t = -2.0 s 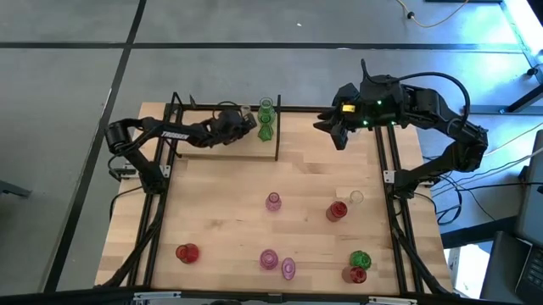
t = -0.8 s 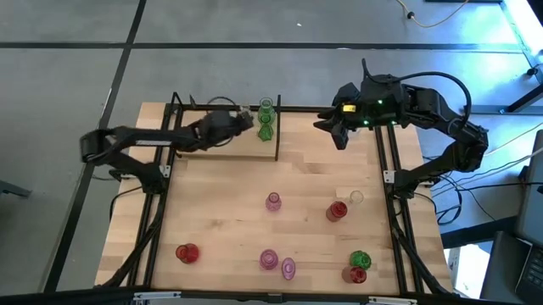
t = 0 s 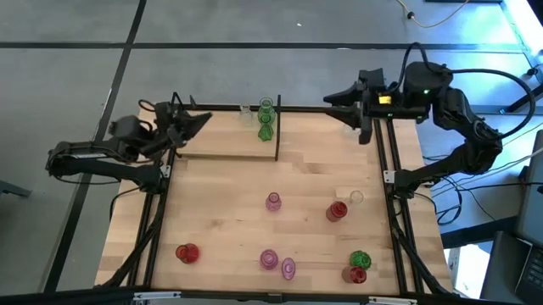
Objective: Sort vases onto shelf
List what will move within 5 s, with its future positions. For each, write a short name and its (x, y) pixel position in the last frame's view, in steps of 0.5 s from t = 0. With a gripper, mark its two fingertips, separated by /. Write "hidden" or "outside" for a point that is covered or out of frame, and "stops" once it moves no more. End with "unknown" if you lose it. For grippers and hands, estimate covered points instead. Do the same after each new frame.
robot's left gripper: (213, 114)/(213, 114) (211, 141)/(211, 141) (213, 178)/(213, 178) (219, 231)/(219, 231) (191, 240)/(191, 240) (173, 238)/(173, 240) (170, 240)/(172, 249) (177, 243)/(180, 251) (176, 242)/(179, 250) (180, 244)/(184, 251) (181, 245)/(184, 252)
robot's right gripper: (323, 109)/(324, 100) (313, 120)/(312, 110) (305, 141)/(306, 130) (321, 136)/(322, 125) (315, 134)/(316, 124) (309, 135)/(310, 125) (302, 136)/(303, 126) stops

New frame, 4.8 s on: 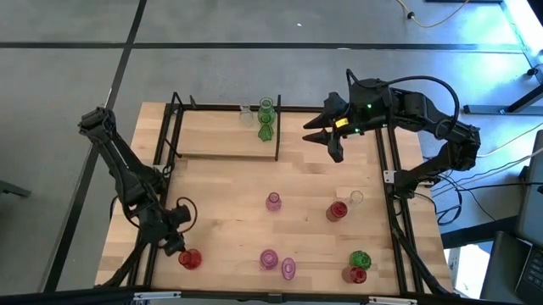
red glass vase: (190, 258) (190, 258) (190, 258) (190, 258) (199, 244) (212, 214) (227, 159) (225, 127) (217, 120) (209, 112) (199, 115)
robot's left gripper: (182, 243)/(185, 250) (181, 246)/(184, 253) (184, 251)/(187, 259) (184, 254)/(185, 257) (189, 253)/(189, 254) (206, 216)/(206, 216) (217, 154)/(218, 155) (218, 122)/(218, 123) (218, 103)/(218, 103) (206, 104)/(207, 104) (196, 110)/(196, 111)

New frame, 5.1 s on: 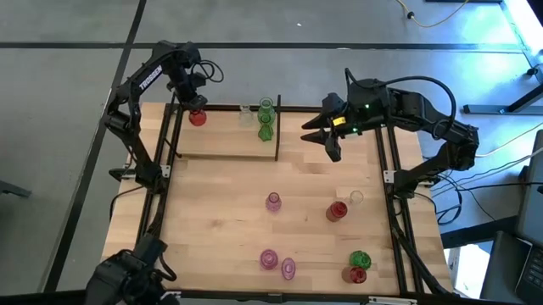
robot's left gripper: (194, 111)/(194, 111) (194, 112)/(194, 113) (196, 115)/(196, 116) (192, 114)/(194, 116) (190, 114)/(192, 115) (190, 105)/(192, 107) (193, 102)/(195, 104) (202, 104)/(202, 104) (209, 132)/(209, 132) (206, 129)/(206, 129) (203, 125)/(203, 125)
robot's right gripper: (301, 138)/(302, 129) (301, 138)/(302, 129) (301, 138)/(303, 129) (301, 145)/(302, 136) (301, 146)/(302, 137) (301, 146)/(302, 137) (300, 146)/(301, 136) (296, 146)/(297, 136) (291, 159)/(291, 149) (290, 159)/(289, 150) (289, 163)/(289, 154)

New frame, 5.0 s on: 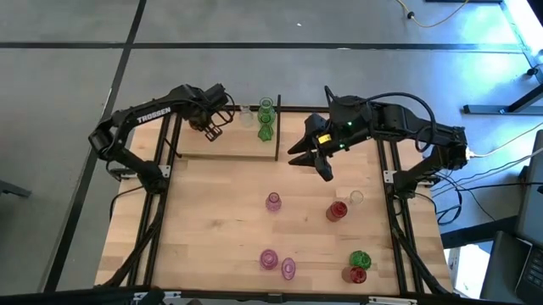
robot's left gripper: (203, 125)/(203, 125) (199, 125)/(199, 125) (195, 122)/(195, 122) (194, 120)/(194, 120) (193, 119)/(193, 119) (194, 120)/(194, 120) (203, 101)/(203, 101) (203, 102)/(203, 102) (216, 155)/(216, 155) (225, 204)/(225, 204) (224, 205)/(224, 205)
robot's right gripper: (289, 163)/(289, 154) (289, 164)/(289, 155) (290, 167)/(289, 158) (290, 167)/(289, 158) (290, 169)/(289, 160) (290, 170)/(290, 161) (288, 169)/(286, 160) (281, 157)/(278, 146) (285, 155)/(282, 144) (291, 164)/(291, 155) (279, 178)/(280, 170)

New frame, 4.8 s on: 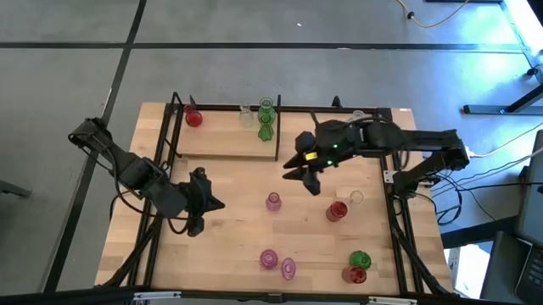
pink glass vase: (273, 202) (273, 202) (273, 202) (273, 202) (273, 203) (263, 191) (251, 178) (244, 172) stops
robot's left gripper: (224, 205)/(224, 205) (224, 202)/(224, 202) (225, 200)/(225, 200) (224, 200)/(224, 200) (225, 199)/(225, 199) (224, 199)/(224, 199) (220, 188)/(220, 188) (231, 171)/(232, 178) (243, 161)/(245, 175) (249, 162)/(251, 175) (250, 165)/(252, 174)
robot's right gripper: (283, 176)/(284, 168) (274, 185)/(276, 177) (272, 192)/(275, 184) (274, 197)/(278, 190) (274, 200)/(276, 196) (271, 196)/(272, 195) (256, 167)/(256, 167) (254, 166)/(254, 166) (249, 166)/(249, 166) (248, 171)/(248, 171) (249, 171)/(249, 171)

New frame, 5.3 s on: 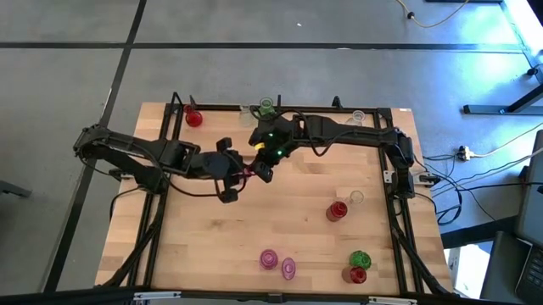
pink glass vase: (242, 170) (240, 163) (238, 155) (231, 147) (223, 142) (224, 122) (222, 119) (221, 121) (218, 119) (216, 117) (217, 114)
robot's left gripper: (250, 166)/(250, 172) (248, 163)/(249, 168) (244, 152)/(246, 157) (229, 133)/(233, 137) (220, 136)/(225, 137) (221, 116)/(225, 116) (219, 113)/(224, 114) (219, 118)/(224, 118) (214, 116)/(219, 116) (213, 114)/(217, 114) (216, 111)/(220, 111)
robot's right gripper: (249, 172)/(249, 172) (248, 169)/(248, 168) (246, 159)/(248, 154) (263, 138)/(265, 133) (298, 128)/(301, 121) (311, 130)/(314, 123) (319, 132)/(321, 125) (328, 135)/(331, 128) (333, 136)/(336, 130) stops

